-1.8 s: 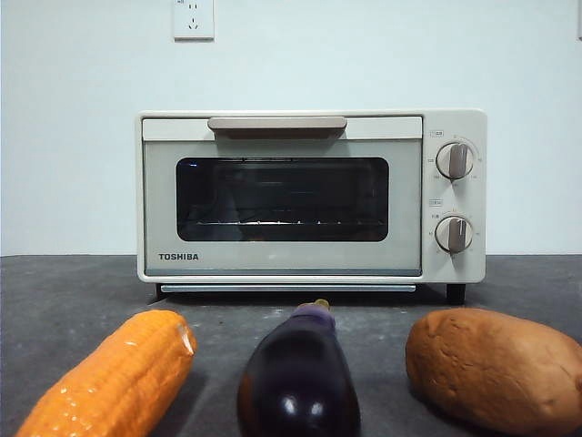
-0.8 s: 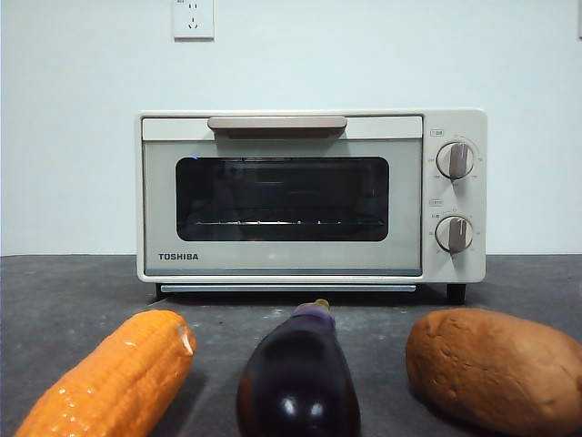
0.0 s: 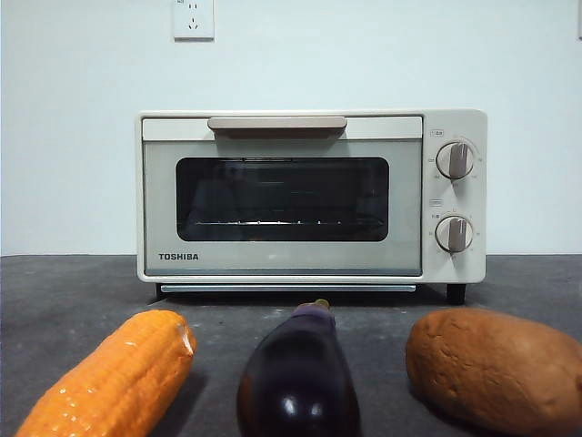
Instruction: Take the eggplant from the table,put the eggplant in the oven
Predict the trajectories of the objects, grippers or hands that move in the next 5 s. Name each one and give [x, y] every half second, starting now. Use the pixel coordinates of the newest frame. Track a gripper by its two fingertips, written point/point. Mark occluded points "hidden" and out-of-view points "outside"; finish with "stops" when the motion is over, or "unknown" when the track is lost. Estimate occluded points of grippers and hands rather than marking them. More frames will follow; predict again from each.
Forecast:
purple eggplant: [299, 375] [299, 375] [299, 375] [299, 375] [299, 375] [335, 334] [429, 121] hidden hidden hidden hidden
left gripper: outside [2, 36]/[3, 32] [23, 43]/[27, 36] [32, 43]/[37, 35] [32, 44]/[36, 36] [28, 50]/[33, 43] [110, 50]/[115, 43] [221, 85]/[226, 80] [250, 121]/[257, 117] [251, 136]/[260, 133] [250, 107]/[258, 104]
right gripper: outside outside [560, 5]/[580, 32] [423, 106]/[488, 143] [252, 288]/[348, 303] [255, 301]/[341, 306] outside outside outside outside outside

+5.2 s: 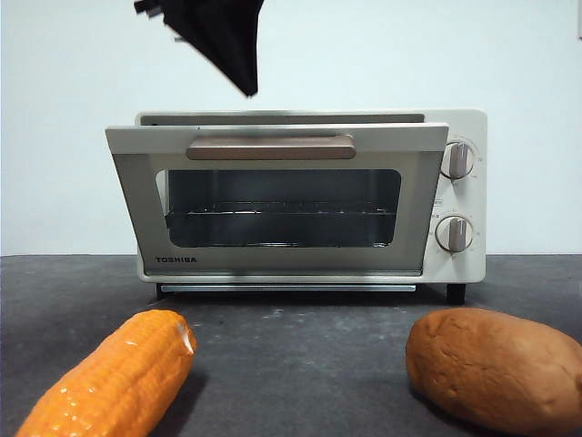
purple eggplant: hidden hidden [483, 22] [398, 134] [325, 177] [324, 199] [324, 208] stops
oven door with glass window: [279, 199] [274, 285] [274, 295] [274, 295] [274, 295] [274, 295] [274, 295] [274, 295] [274, 295] [274, 295] [275, 289]
left gripper: [248, 96]/[256, 92] [205, 152]/[214, 149] [148, 82]/[156, 78] [27, 203]/[36, 197] [7, 226]/[16, 219] [10, 224]/[18, 217] [13, 230]/[21, 223] [32, 292]/[40, 285] [62, 346]/[72, 339] [77, 344]/[86, 335] [82, 334]/[90, 325]
right gripper: outside outside outside [332, 151]/[350, 132] [287, 199]/[299, 182] [283, 220]/[296, 202] [263, 226]/[278, 208] [255, 151]/[264, 143] [292, 50]/[298, 50] outside outside

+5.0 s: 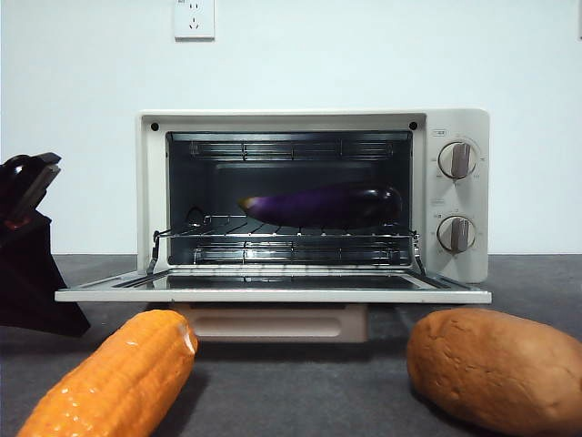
purple eggplant: [326, 206] [326, 197] [323, 194] [321, 197] stops
oven door with glass window: [275, 290] [277, 258] [283, 206] [284, 196] stops
left gripper: [81, 336]/[89, 327] [96, 292]/[104, 283] [146, 166]/[151, 158] [134, 97]/[139, 89] [62, 107]/[68, 99] [20, 142]/[26, 133] outside outside outside outside outside
right gripper: outside outside outside [414, 29]/[426, 32] [478, 105]/[478, 101] [520, 163]/[515, 154] [524, 172]/[519, 162] [523, 170]/[518, 160] [523, 170]/[518, 160] [533, 155]/[528, 147] outside

